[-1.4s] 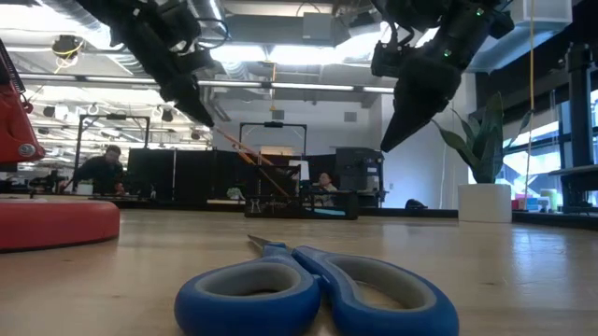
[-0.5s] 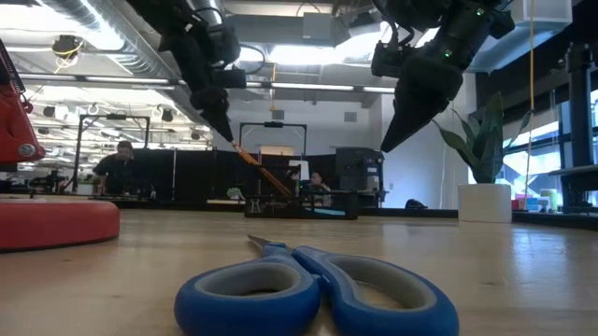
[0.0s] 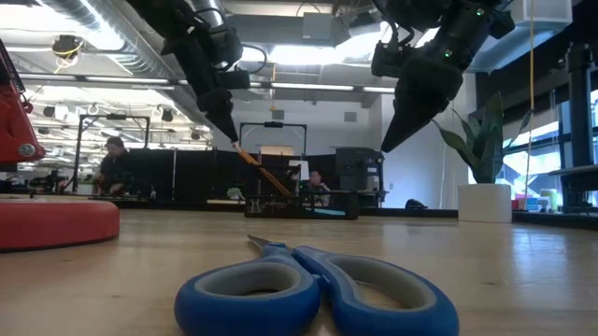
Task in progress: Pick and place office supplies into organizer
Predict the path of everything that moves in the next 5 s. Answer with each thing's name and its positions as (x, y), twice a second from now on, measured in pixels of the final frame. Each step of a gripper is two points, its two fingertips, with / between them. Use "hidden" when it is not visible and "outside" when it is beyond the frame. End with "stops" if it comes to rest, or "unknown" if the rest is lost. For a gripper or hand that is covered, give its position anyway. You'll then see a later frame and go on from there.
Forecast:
blue-handled scissors: (306, 282) (306, 282) (306, 282) (306, 282) (306, 282) (306, 282) (306, 282) (306, 282) (321, 281) (366, 269) (368, 240)
robot's left gripper: (237, 140)/(237, 141) (248, 115)/(246, 114) (253, 118)/(242, 117) (256, 125)/(236, 128) (261, 158)/(230, 157) (282, 204)/(246, 206) (301, 205)/(259, 213) (297, 244)/(252, 252) (273, 259)/(243, 261) (271, 259)/(254, 259) (295, 251)/(287, 250)

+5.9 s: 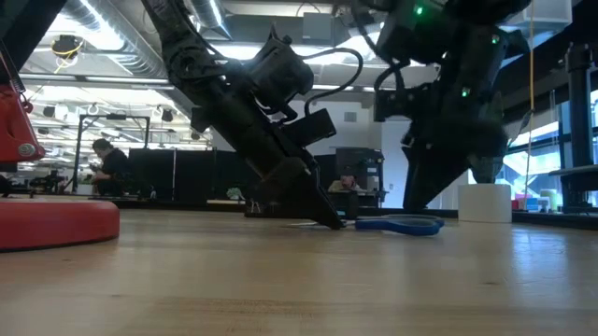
blue-handled scissors: (381, 225) (381, 225) (381, 225) (381, 226) (381, 226) (382, 226) (382, 221) (381, 206) (364, 173) (359, 156) (348, 150)
robot's left gripper: (336, 224)/(336, 227) (337, 223)/(337, 226) (337, 222)/(337, 225) (336, 223)/(337, 225) (336, 223)/(336, 226) (336, 223)/(336, 226) (336, 207)/(336, 210) (331, 191)/(330, 195) (325, 151)/(325, 153) (339, 136)/(341, 136) (341, 136)/(342, 131)
robot's right gripper: (411, 210)/(406, 206) (408, 212)/(408, 209) (413, 215)/(411, 212) (404, 211)/(399, 207) (414, 241)/(410, 233) (424, 245)/(423, 242) (423, 245)/(422, 242) (412, 216)/(411, 213) (393, 168)/(388, 161) (386, 146)/(381, 137) (375, 140)/(370, 131)

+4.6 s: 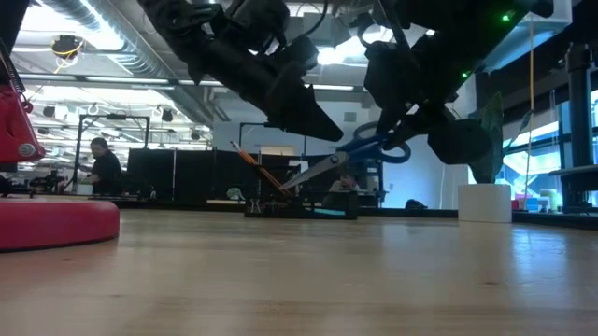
blue-handled scissors: (359, 153) (345, 149) (337, 144) (328, 139) (325, 125) (324, 109) (323, 92) (307, 91) (291, 89) (278, 90) (284, 103)
robot's left gripper: (339, 137)/(341, 136) (341, 134)/(344, 129) (347, 124)/(352, 115) (349, 121)/(352, 114) (349, 120)/(350, 119) (347, 121)/(348, 120) (339, 75)/(339, 74) (273, 22)/(273, 20) (271, 51)/(272, 50) (275, 71)/(276, 70) (287, 83)/(288, 82)
robot's right gripper: (386, 145)/(381, 137) (372, 139)/(367, 130) (368, 137)/(364, 128) (358, 131)/(354, 122) (359, 134)/(352, 121) (367, 131)/(359, 104) (398, 130)/(394, 110) (422, 165)/(419, 143) (401, 159)/(404, 139) (392, 155)/(397, 137) (389, 156)/(395, 138)

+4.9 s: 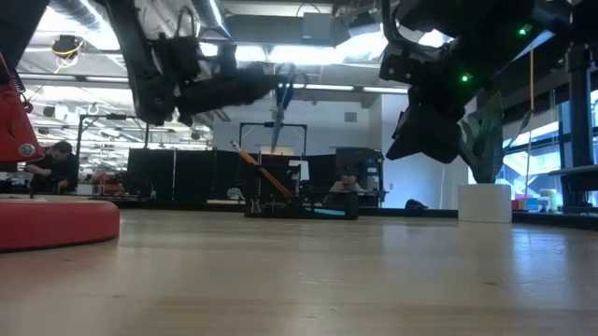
blue-handled scissors: (283, 98) (288, 124) (289, 144) (287, 154) (286, 159) (284, 165) stops
robot's left gripper: (283, 75)/(284, 74) (292, 105)/(293, 104) (293, 130)/(293, 130) (292, 139)/(293, 139) (291, 140)/(293, 139) (291, 124)/(295, 122) (274, 99)/(277, 96) (227, 89)/(227, 84) (198, 83)/(198, 80) (173, 78)/(175, 74) (165, 102)/(167, 99)
robot's right gripper: (389, 156)/(395, 138) (389, 157)/(395, 138) (390, 157)/(395, 138) (390, 157)/(395, 138) (390, 157)/(395, 138) (391, 157)/(397, 139) (391, 157)/(397, 139) (413, 119)/(421, 109) (434, 103)/(441, 105) (453, 105)/(459, 111) (461, 106)/(467, 113)

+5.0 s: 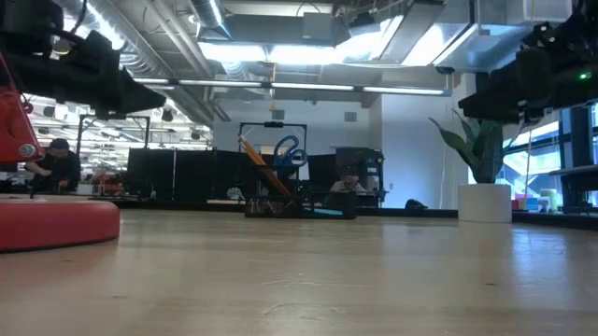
robot's right gripper: (461, 106)/(467, 113) (464, 117)/(469, 123) (463, 104)/(468, 106) (470, 84)/(463, 88) (467, 82)/(460, 86) (458, 92)/(459, 97) (457, 109)/(458, 112) stops

